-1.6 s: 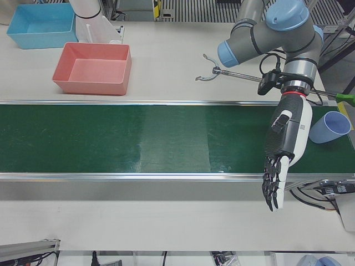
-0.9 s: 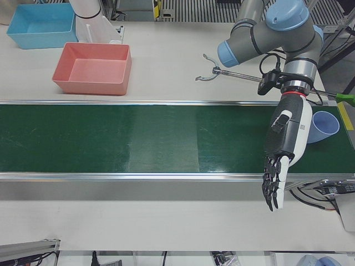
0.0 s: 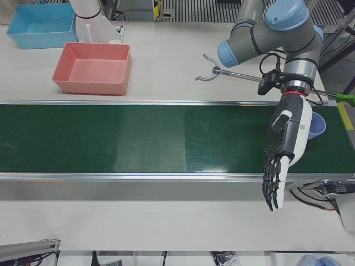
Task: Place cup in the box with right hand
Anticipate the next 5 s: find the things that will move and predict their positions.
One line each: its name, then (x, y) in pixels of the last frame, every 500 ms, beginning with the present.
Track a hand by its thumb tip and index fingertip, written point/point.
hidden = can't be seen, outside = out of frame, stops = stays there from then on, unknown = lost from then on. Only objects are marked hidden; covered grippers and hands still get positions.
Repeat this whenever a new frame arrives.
blue plastic cup: (307, 127) (300, 127) (293, 127) (286, 127) (279, 127) (271, 127) (264, 127) (257, 126) (250, 126) (244, 126) (237, 126)

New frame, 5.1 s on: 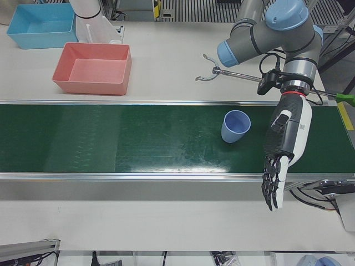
blue plastic cup: (236, 126) (228, 126) (221, 126) (213, 126) (206, 126) (198, 126) (190, 126) (183, 126) (175, 126) (167, 126) (159, 126)

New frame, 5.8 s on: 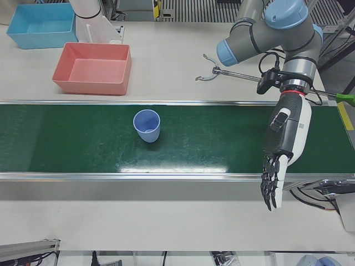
blue plastic cup: (147, 126) (139, 126) (132, 125) (124, 125) (117, 125) (110, 125) (102, 125) (94, 125) (87, 125) (80, 125) (73, 125)

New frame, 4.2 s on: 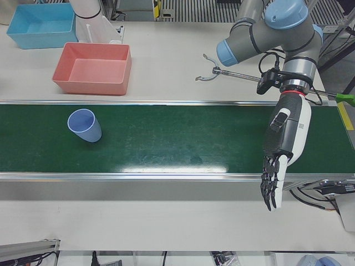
blue plastic cup: (84, 125) (77, 125) (70, 125) (63, 125) (55, 125) (48, 125) (41, 125) (34, 125) (27, 125) (20, 125) (13, 125)

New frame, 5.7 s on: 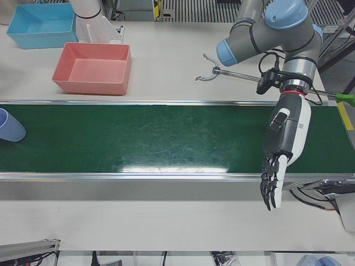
blue plastic cup: (3, 125) (1, 125) hidden hidden hidden hidden hidden hidden hidden hidden (59, 33)

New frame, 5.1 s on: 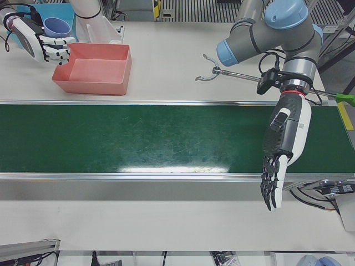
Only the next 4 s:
blue plastic cup: (59, 33) (70, 50) (80, 66) (98, 74) (113, 78) stops
left robot hand: (65, 30)/(74, 40) (68, 28)/(75, 46) (71, 25)/(76, 51) (56, 24)/(54, 51) (41, 23)/(35, 49) outside outside outside outside

